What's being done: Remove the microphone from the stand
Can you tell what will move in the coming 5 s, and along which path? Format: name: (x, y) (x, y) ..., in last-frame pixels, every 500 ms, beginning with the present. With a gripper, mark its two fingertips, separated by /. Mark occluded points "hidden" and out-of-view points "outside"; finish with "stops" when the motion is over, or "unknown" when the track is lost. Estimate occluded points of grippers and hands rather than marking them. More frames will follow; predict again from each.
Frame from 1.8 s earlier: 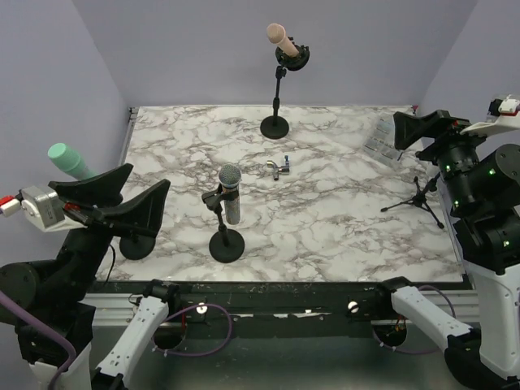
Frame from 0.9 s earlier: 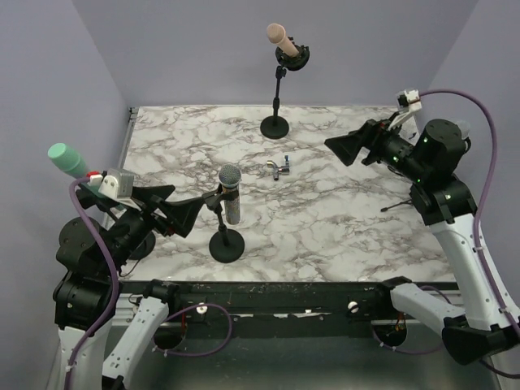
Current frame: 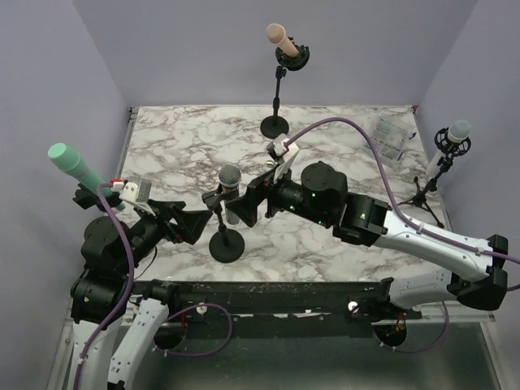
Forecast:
glittery silver microphone: (231, 192) (231, 192) (231, 192) (230, 192) (230, 193) (231, 192) (233, 188) (261, 165) (296, 150) (324, 146) (321, 144)
black stand with spring clip: (223, 228) (223, 228) (223, 228) (223, 228) (223, 228) (224, 228) (224, 227) (226, 225) (247, 230) (276, 236) (278, 227)
robot's left gripper: (186, 202)/(212, 210) (188, 205)/(213, 212) (188, 206)/(213, 213) (188, 205)/(214, 214) (200, 190)/(223, 209) (208, 187)/(225, 202) (216, 189)/(222, 195) (218, 189)/(224, 195) (252, 191)/(256, 198) (286, 189)/(290, 197) (279, 174)/(297, 197)
robot's right gripper: (228, 202)/(251, 181) (220, 184)/(251, 171) (215, 181)/(245, 170) (216, 179)/(237, 171) (216, 180)/(237, 171) (217, 180)/(238, 172) (219, 178)/(240, 169) (240, 152)/(262, 146) (298, 128)/(322, 127) (324, 126)/(348, 127) (317, 131)/(341, 130)

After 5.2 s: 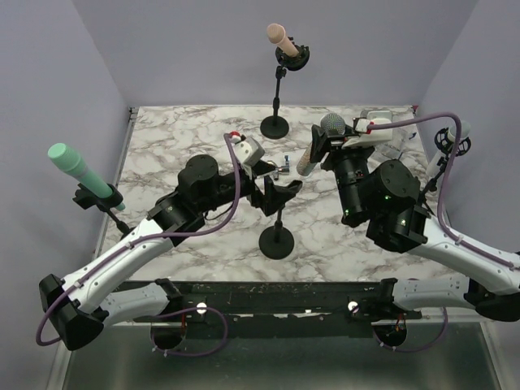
glittery silver microphone: (319, 143) (302, 132) (280, 140) (257, 146) (223, 135) (229, 132) (223, 144) (224, 150) (227, 154) stops
robot's left gripper: (276, 168)/(296, 192) (279, 129)/(302, 159) (285, 132)/(296, 148) (261, 144)/(270, 154) (226, 134)/(236, 135) (229, 126)/(237, 124) (223, 147)/(231, 145) (222, 152)/(230, 150) (220, 152)/(231, 150) (217, 150)/(239, 145) (227, 129)/(252, 127)
robot's right gripper: (316, 124)/(341, 123) (306, 108)/(330, 106) (283, 121)/(304, 115) (285, 132)/(319, 122) (346, 150)/(379, 148) (360, 154)/(391, 154) (346, 153)/(381, 153) (354, 151)/(389, 152) (361, 151)/(396, 153) (336, 153)/(372, 153) (298, 170)/(331, 163)

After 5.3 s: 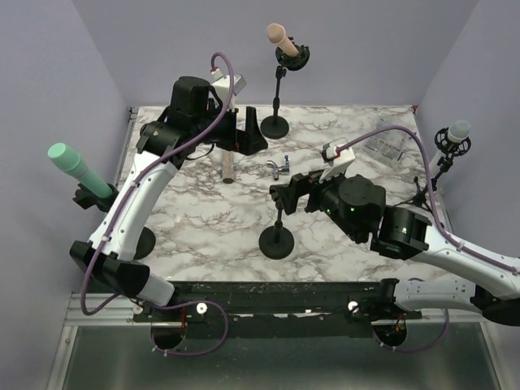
robot's left gripper: (241, 136)/(266, 144) (231, 144)/(259, 160) (222, 140)/(253, 158) (216, 136)/(248, 153) (215, 136)/(248, 153) (217, 137)/(249, 154) (218, 138)/(250, 155) (222, 145)/(254, 159) (186, 164)/(221, 174) (121, 208)/(156, 199) (86, 200)/(125, 182)
robot's right gripper: (278, 184)/(310, 172) (276, 182)/(308, 169) (279, 183)/(311, 172) (273, 186)/(303, 179) (273, 192)/(298, 191) (273, 213)/(299, 211) (277, 208)/(305, 203) (292, 205)/(320, 199) (293, 210)/(321, 203) stops

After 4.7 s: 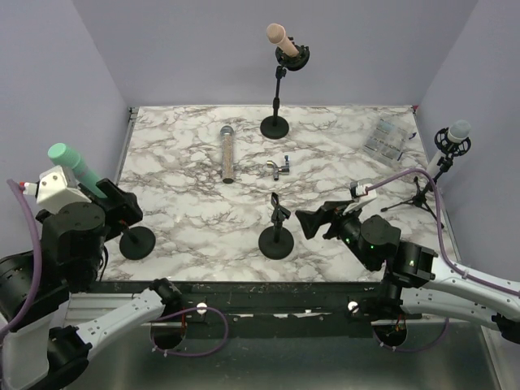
mint green microphone: (84, 174) (84, 174) (84, 174) (96, 169) (143, 164) (193, 171) (218, 184) (217, 188) (208, 172) (206, 169) (202, 167)
black stand with ring clip: (119, 222) (119, 222) (119, 222) (125, 220) (176, 222) (204, 218) (227, 214) (228, 215) (225, 213) stops
robot's left gripper: (95, 211)/(133, 194) (78, 196)/(115, 174) (85, 187)/(111, 169) (101, 178)/(113, 171) (150, 173)/(162, 171) (205, 175)/(214, 182) (224, 187)/(230, 198) (224, 191)/(230, 202) (199, 172)/(225, 192) (190, 179)/(222, 185) (198, 170)/(212, 170)
robot's right gripper: (298, 210)/(325, 201) (295, 212)/(322, 203) (293, 212)/(321, 204) (293, 212)/(321, 204) (289, 211)/(317, 203) (286, 204)/(315, 195) (252, 219)/(270, 189) (242, 205)/(239, 172) (238, 201)/(241, 171) (241, 190)/(252, 164) (247, 191)/(261, 166)

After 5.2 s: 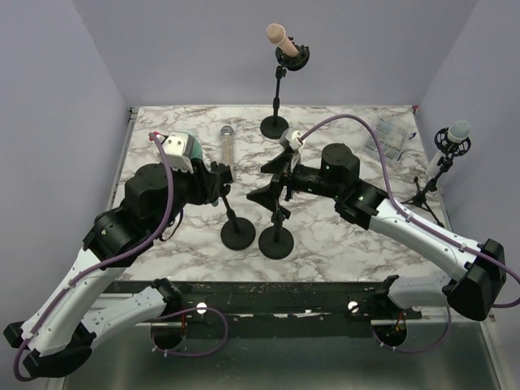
mint green microphone: (200, 166) (217, 180) (225, 189) (217, 188) (199, 182) (180, 176) (134, 171) (156, 168) (178, 163) (199, 152) (203, 154)
black stand with ring clip: (229, 210) (237, 223) (240, 227) (239, 228) (238, 230) (236, 232) (238, 229) stops
robot's left gripper: (205, 172)/(217, 174) (229, 191)/(237, 200) (235, 196)/(242, 207) (234, 197)/(240, 209) (234, 196)/(240, 207) (197, 173)/(207, 181) (141, 170)/(155, 170) (156, 170)/(168, 168) (180, 164)/(189, 162) (199, 150)/(207, 149) (204, 156)/(212, 155)
robot's right gripper: (247, 196)/(260, 170) (249, 217)/(248, 186) (249, 225)/(241, 191) (244, 221)/(237, 195) (242, 214)/(239, 204) (242, 207)/(241, 193) (246, 207)/(246, 191) (250, 217)/(251, 184) (269, 212)/(275, 174) (271, 209)/(280, 171) (266, 206)/(276, 170)

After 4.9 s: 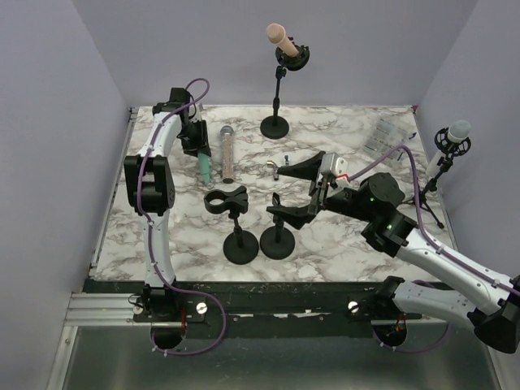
mint green microphone: (202, 154) (205, 154) (210, 155) (216, 158) stops
robot's left gripper: (202, 157)/(210, 155) (205, 154)/(213, 153) (206, 154)/(215, 152) (204, 154)/(216, 151) (204, 154)/(218, 151) (187, 145)/(208, 140) (199, 161)/(218, 165) (221, 188)/(232, 192) (222, 190)/(233, 194) (221, 196)/(234, 199) (219, 204)/(234, 206)
robot's right gripper: (268, 206)/(277, 170) (264, 206)/(274, 171) (261, 207)/(271, 173) (261, 207)/(271, 174) (260, 207)/(270, 174) (263, 206)/(274, 173) (264, 206)/(275, 172) (264, 207)/(274, 174) (264, 207)/(274, 173) (260, 208)/(270, 175) (259, 208)/(268, 176)

